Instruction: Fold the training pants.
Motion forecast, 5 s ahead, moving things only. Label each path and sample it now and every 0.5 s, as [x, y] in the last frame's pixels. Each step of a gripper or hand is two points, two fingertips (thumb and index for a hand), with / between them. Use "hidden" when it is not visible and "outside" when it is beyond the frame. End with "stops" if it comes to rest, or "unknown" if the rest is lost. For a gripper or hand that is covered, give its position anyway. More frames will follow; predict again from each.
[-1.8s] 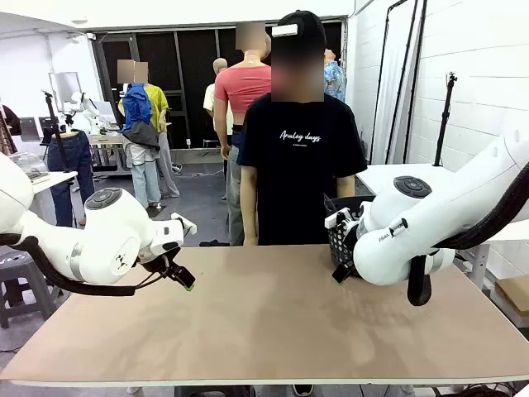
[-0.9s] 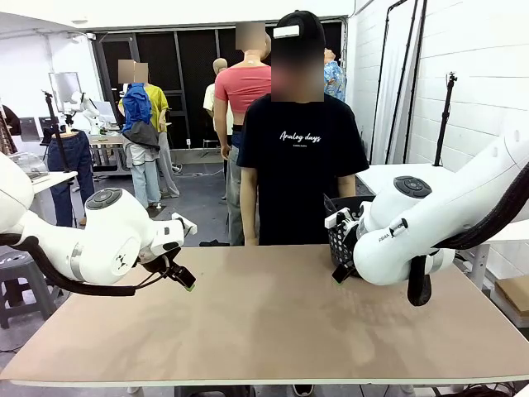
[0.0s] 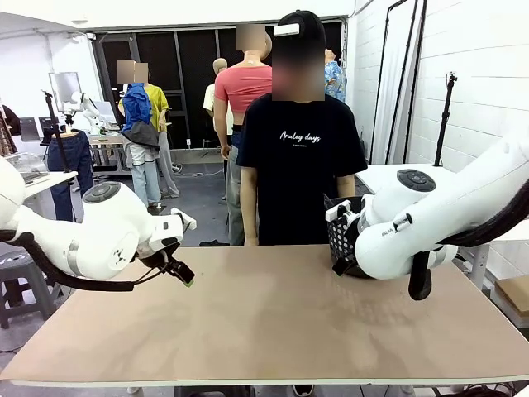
gray training pants: [363, 240] [363, 240] [363, 240] [363, 240] [363, 240] [363, 240] [363, 240] [363, 240] [363, 240] [363, 235] [362, 198]
hand on the left: [257, 256]/[252, 268] [257, 256]/[252, 268] [257, 256]/[252, 268] [259, 255]/[253, 266] [282, 229]/[279, 238] [332, 186]/[335, 190] [365, 221]/[363, 228] [366, 225]/[362, 233] [366, 229]/[361, 236] [366, 218]/[359, 226] [361, 175]/[354, 183]
hand on the right: [342, 248]/[347, 260] [342, 248]/[347, 260] [342, 248]/[347, 260] [342, 248]/[347, 260] [342, 248]/[347, 259] [342, 245]/[347, 257] [340, 240]/[345, 251] [340, 240]/[345, 251] [339, 239]/[344, 251] [342, 228]/[348, 237] [356, 188]/[363, 195]
robot's left gripper: [190, 286]/[167, 272] [182, 260]/[158, 246] [179, 245]/[153, 231] stops
robot's right gripper: [360, 261]/[338, 277] [366, 229]/[342, 245] [373, 216]/[348, 233] stops

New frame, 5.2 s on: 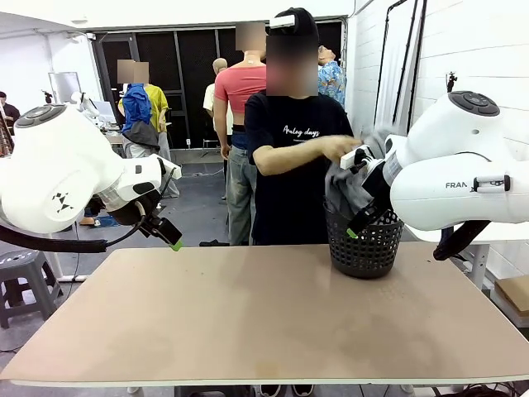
gray training pants: [361, 175] [324, 176] [287, 177] [264, 183] [266, 195] [272, 197] [275, 198] [272, 198] [259, 208] [263, 218] [271, 226]
hand on the left: [358, 151]/[351, 160] [322, 158]/[317, 168] [286, 165]/[282, 176] [267, 174]/[264, 188] [269, 181]/[267, 198] [256, 169]/[257, 178] [253, 145]/[263, 135] [257, 148]/[263, 145] [239, 155]/[244, 157] [233, 164]/[235, 169] [231, 174]/[230, 183]
hand on the right: [364, 166]/[371, 172] [326, 159]/[329, 163] [289, 151]/[287, 154] [267, 149]/[261, 152] [269, 154]/[263, 158] [276, 146]/[270, 152] [269, 154]/[257, 158] [275, 159]/[262, 170] [297, 174]/[286, 184] [305, 177]/[297, 187] [310, 178]/[303, 187]

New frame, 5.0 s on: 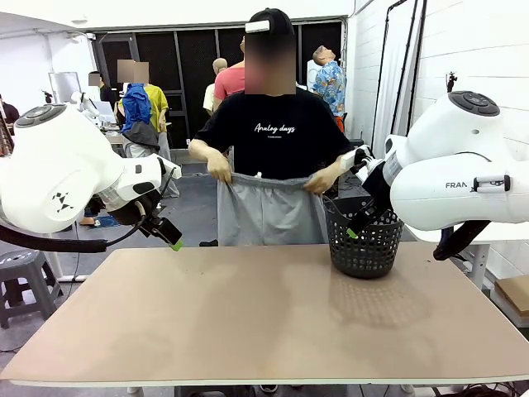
gray training pants: [271, 226] [275, 232] [263, 205] [261, 183] [252, 167] [263, 179] [270, 181] [274, 178] [270, 174] [264, 171] [256, 166]
hand on the left: [231, 174]/[230, 183] [238, 181]/[237, 192] [213, 140]/[214, 151] [207, 103]/[209, 113] [187, 77]/[191, 86] [215, 90]/[233, 85] [243, 97]/[258, 95] [244, 109]/[254, 110] [248, 101]/[253, 104] [252, 87]/[252, 94] [254, 74]/[250, 83]
hand on the right: [310, 178]/[303, 187] [309, 187]/[307, 196] [304, 135]/[299, 145] [304, 93]/[298, 102] [305, 70]/[298, 79] [284, 89]/[279, 99] [277, 93]/[272, 102] [282, 92]/[276, 99] [286, 121]/[281, 130] [291, 158]/[287, 169] [291, 197]/[289, 211]

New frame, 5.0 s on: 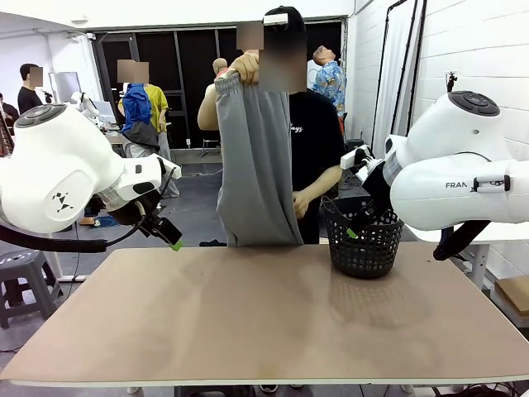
gray training pants: [256, 166] [253, 163] [251, 162] [255, 167] [264, 175] [265, 184] [258, 190] [252, 181] [255, 182] [259, 185] [262, 187]
hand on the left: [254, 74]/[250, 83] [260, 68]/[251, 77] [255, 67]/[246, 76] [255, 80]/[250, 89] [263, 104]/[262, 117] [256, 122]/[255, 132] [258, 140]/[252, 151] [255, 120]/[253, 131] [266, 112]/[257, 129] [280, 107]/[262, 133] [291, 104]/[266, 136]
hand on the right: [291, 197]/[289, 211] [284, 216]/[281, 230] [292, 228]/[293, 243] [298, 171]/[295, 183] [278, 103]/[269, 110] [282, 125]/[274, 134] [279, 138]/[273, 146] [308, 131]/[315, 138] [322, 161]/[330, 170] [332, 201]/[338, 211] [340, 232]/[344, 244]

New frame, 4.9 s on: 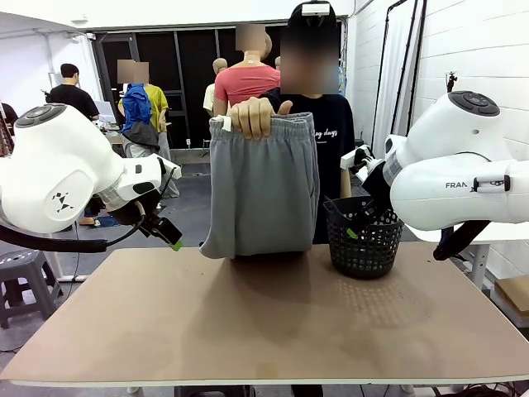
gray training pants: [262, 187] [261, 189] [260, 192] [260, 194] [261, 195] [262, 195] stops
hand on the left: [291, 103]/[266, 136] [291, 107]/[265, 138] [292, 111]/[264, 140] [283, 120]/[265, 143] [272, 129]/[266, 145] [273, 129]/[268, 144] [274, 130]/[269, 145] [275, 131]/[270, 147] stops
robot's left gripper: [177, 247]/[151, 234] [177, 247]/[151, 234] [177, 247]/[153, 230] [173, 237]/[159, 212] [172, 238]/[164, 211] [174, 237]/[167, 210] [178, 232]/[170, 204] [190, 238]/[185, 210] [196, 238]/[194, 210] [206, 236]/[204, 208] [212, 237]/[210, 210]
robot's right gripper: [376, 216]/[351, 233] [376, 216]/[351, 233] [375, 215]/[352, 233] [367, 203]/[357, 230] [365, 200]/[360, 228] [364, 199]/[359, 228] [358, 205]/[353, 233] [347, 210]/[342, 238] [334, 214]/[330, 241] [329, 209]/[324, 236] [322, 213]/[318, 239]

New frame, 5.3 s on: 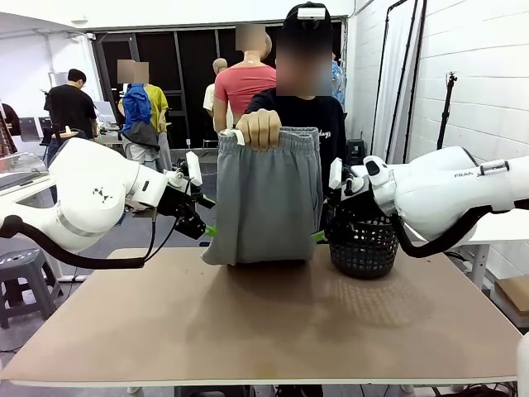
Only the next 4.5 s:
hand on the left: [279, 131]/[274, 147] [281, 133]/[277, 149] [281, 133]/[276, 150] [283, 132]/[278, 147] [284, 130]/[280, 146] [283, 131]/[279, 147] [283, 134]/[279, 150] [283, 136]/[279, 152] [283, 134]/[272, 147] [276, 130]/[257, 136]
robot's left gripper: [215, 233]/[213, 207] [230, 223]/[227, 196] [233, 214]/[231, 188] [241, 202]/[238, 177] [245, 190]/[243, 167] [249, 187]/[247, 175] [250, 183]/[250, 181] stops
robot's right gripper: [317, 212]/[313, 237] [309, 200]/[305, 224] [307, 187]/[304, 211] [301, 177]/[299, 201] [297, 168]/[296, 191] [293, 174]/[292, 185] [292, 181]/[292, 183] stops

